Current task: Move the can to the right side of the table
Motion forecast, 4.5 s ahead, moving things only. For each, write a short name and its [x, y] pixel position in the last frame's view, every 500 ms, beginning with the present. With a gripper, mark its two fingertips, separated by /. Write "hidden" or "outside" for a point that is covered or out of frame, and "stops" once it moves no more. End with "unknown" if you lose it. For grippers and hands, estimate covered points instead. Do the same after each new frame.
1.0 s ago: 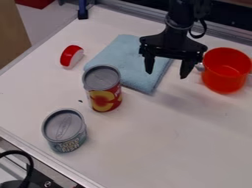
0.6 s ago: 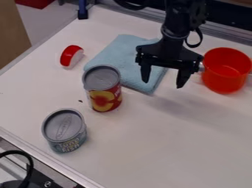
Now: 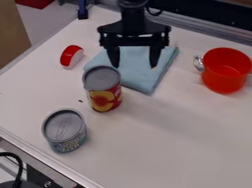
tuna fish can: [65, 130] [65, 130] [65, 130] [65, 130] [65, 132] [71, 138] [90, 142] [118, 149] [147, 145] [176, 142]
black robot gripper: [116, 68]/[153, 68] [60, 70]/[98, 64] [23, 86]/[60, 75] [26, 113]/[59, 97] [34, 128]/[63, 107] [45, 141]/[71, 116] [64, 147]/[87, 119] [91, 153]/[112, 126] [120, 149]/[139, 123] [150, 145]/[165, 121]

